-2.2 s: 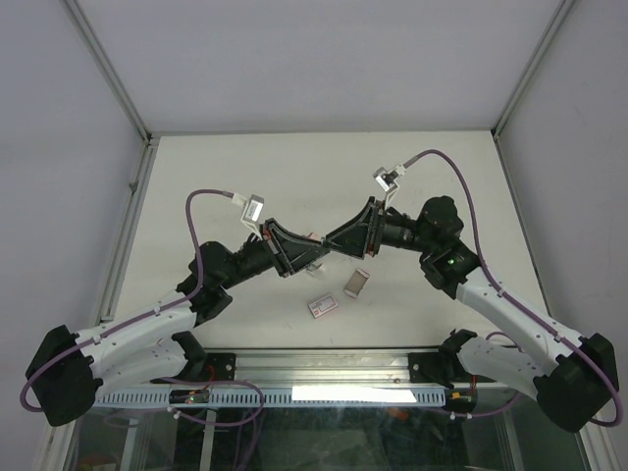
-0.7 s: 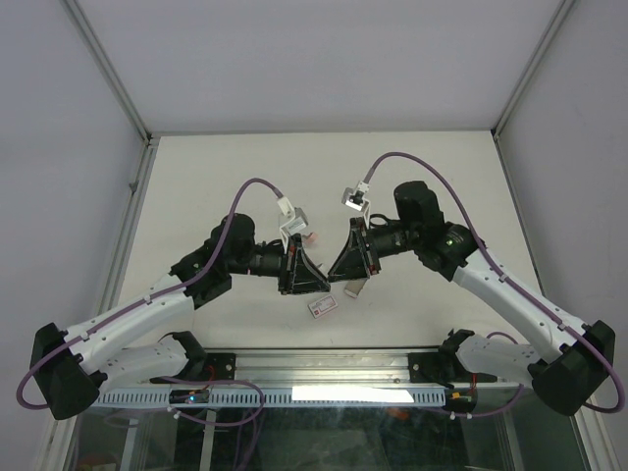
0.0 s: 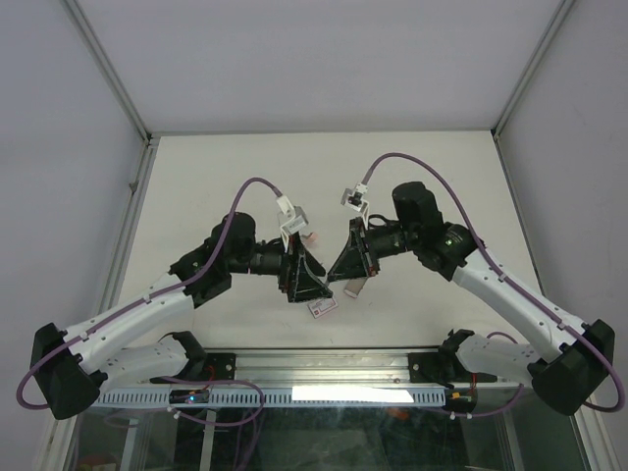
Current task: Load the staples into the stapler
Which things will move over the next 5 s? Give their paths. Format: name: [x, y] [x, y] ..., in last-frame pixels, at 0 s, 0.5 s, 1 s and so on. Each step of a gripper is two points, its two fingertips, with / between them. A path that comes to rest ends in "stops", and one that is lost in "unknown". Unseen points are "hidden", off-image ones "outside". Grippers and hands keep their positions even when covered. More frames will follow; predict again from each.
robot's left gripper: [326, 272]/[333, 293] [245, 199]/[273, 210] [203, 206]/[236, 203] [200, 206]/[232, 202] stops
robot's right gripper: [328, 277]/[328, 276] [316, 250]/[317, 248] [293, 228]/[294, 227] [290, 228]/[290, 227] [288, 229]/[289, 228] [288, 229]/[289, 228] [289, 228]/[290, 227] [290, 230]/[291, 228] [290, 231]/[291, 230] stops

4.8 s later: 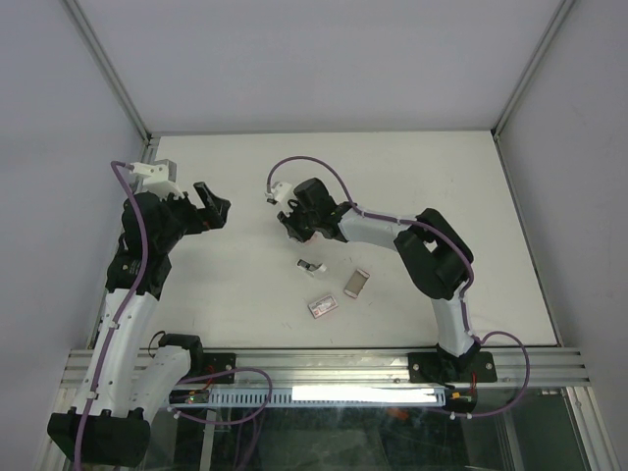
robot's left gripper: [196, 206]/[228, 201] [196, 206]/[229, 202] [197, 206]/[229, 202] [198, 207]/[231, 203] [198, 207]/[231, 203] [198, 207]/[230, 203] [199, 207]/[230, 204] [198, 207]/[231, 204] [199, 207]/[231, 204] [204, 209]/[234, 205] [276, 246]/[305, 247]
robot's right gripper: [290, 233]/[293, 230] [289, 234]/[296, 225] [285, 220]/[293, 211] [289, 229]/[297, 220] [290, 230]/[297, 221] [290, 229]/[298, 221] [295, 231]/[303, 223] [298, 231]/[304, 224] [300, 233]/[305, 227] [303, 211]/[318, 200] [351, 236]/[374, 229]

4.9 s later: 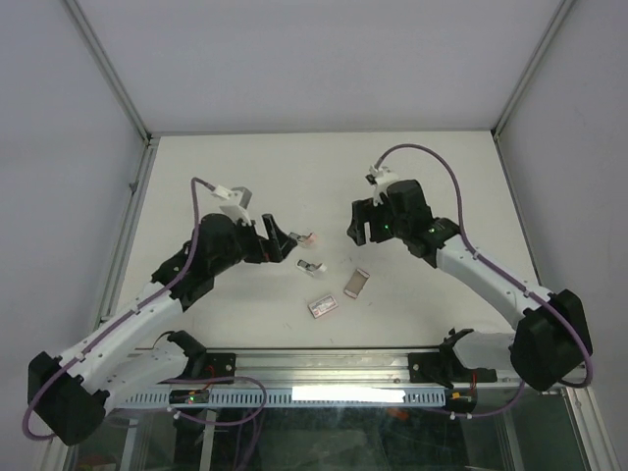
white stapler: [311, 267] hidden hidden hidden hidden hidden hidden [304, 265] [302, 264] stops
robot's left gripper: [267, 240]/[296, 241] [306, 258]/[338, 262] [314, 261]/[333, 263] [316, 265]/[329, 267] [320, 265]/[326, 266] [320, 262]/[326, 262] [319, 260]/[324, 260] [314, 258]/[319, 257] [305, 251]/[315, 250] [286, 248]/[309, 246] [259, 257]/[284, 248]
robot's right gripper: [349, 232]/[371, 224] [360, 249]/[383, 244] [364, 249]/[387, 245] [365, 248]/[388, 245] [366, 248]/[389, 244] [366, 248]/[389, 244] [365, 248]/[389, 244] [365, 249]/[388, 245] [363, 251]/[385, 247] [350, 257]/[370, 249] [318, 273]/[333, 259]

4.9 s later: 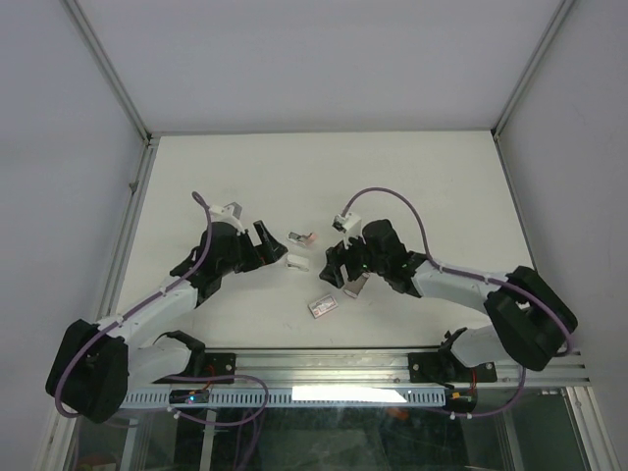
white stapler: [298, 262] [298, 262] [298, 262] [297, 264] [298, 259] [305, 265] [306, 264] [306, 263] [341, 229] hidden hidden
robot's left gripper: [260, 257]/[285, 248] [258, 256]/[281, 246] [258, 255]/[280, 245] [256, 253]/[278, 243] [270, 258]/[287, 249] [292, 264]/[307, 257] [298, 258]/[300, 257] [291, 260]/[305, 252] [255, 218]/[277, 215] [231, 211]/[260, 208] [229, 211]/[258, 209]
robot's right gripper: [320, 275]/[335, 260] [306, 271]/[318, 256] [301, 271]/[309, 257] [300, 271]/[303, 264] [302, 266]/[306, 258] [304, 273]/[307, 264] [304, 271]/[308, 263] [304, 270]/[308, 262] [341, 239]/[348, 234] [356, 217]/[363, 214] [355, 218]/[362, 215]

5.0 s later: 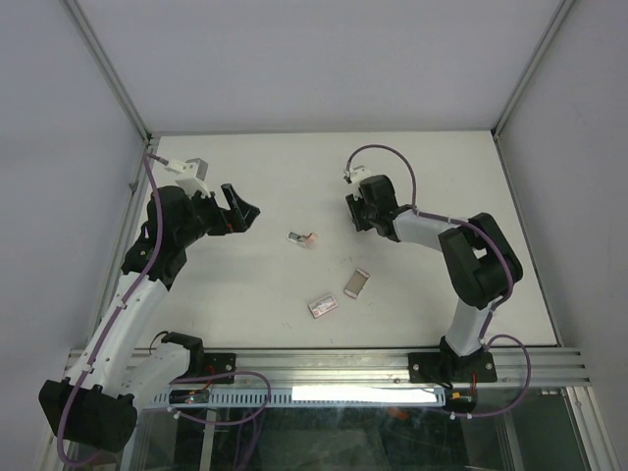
pink stapler: [302, 238] [302, 238] [302, 238] [302, 238] hidden [302, 238] hidden hidden hidden [310, 259] [308, 259]
robot's left gripper: [229, 211]/[258, 209] [228, 213]/[257, 210] [227, 213]/[256, 210] [247, 231]/[275, 227] [288, 227]/[319, 230] [303, 226]/[326, 230] [304, 232]/[322, 235] [311, 232]/[315, 233] [317, 241]/[322, 241] [317, 251]/[321, 252] [315, 252]/[318, 252]
robot's right gripper: [355, 219]/[362, 216] [357, 216]/[364, 213] [359, 216]/[366, 213] [362, 221]/[369, 218] [353, 231]/[381, 226] [355, 232]/[383, 228] [355, 233]/[383, 229] [349, 235]/[375, 229] [325, 262]/[342, 248] [312, 276]/[327, 260] [307, 272]/[319, 259]

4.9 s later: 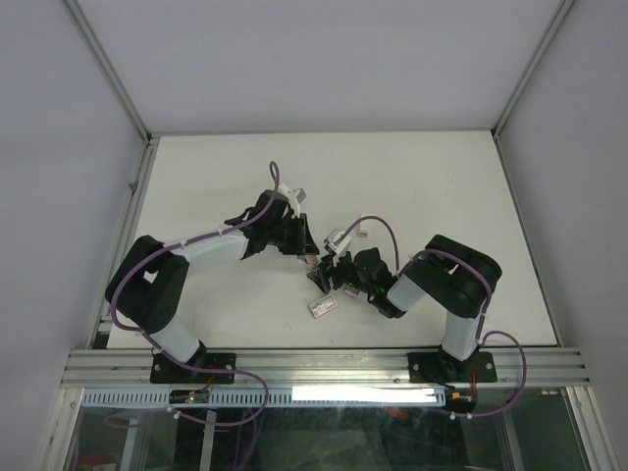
pink stapler: [308, 259] [308, 259] [313, 264] [317, 268] [322, 273] [322, 275] [326, 274] [330, 272] [331, 264] stops
robot's left gripper: [314, 252]/[318, 252] [314, 252]/[318, 252] [299, 237]/[321, 236] [283, 231]/[309, 234] [308, 237]/[333, 246] [318, 253]/[346, 266] [321, 258]/[348, 271] [315, 252]/[344, 264] [299, 252]/[330, 262] [286, 249]/[315, 252] [306, 253]/[326, 252]
robot's right gripper: [308, 273]/[320, 259] [308, 266]/[313, 260] [314, 269]/[318, 263] [313, 265]/[317, 258] [318, 280]/[320, 273] [319, 284]/[322, 277] [321, 280]/[324, 272] [327, 275]/[330, 267] [330, 270]/[334, 262] stops

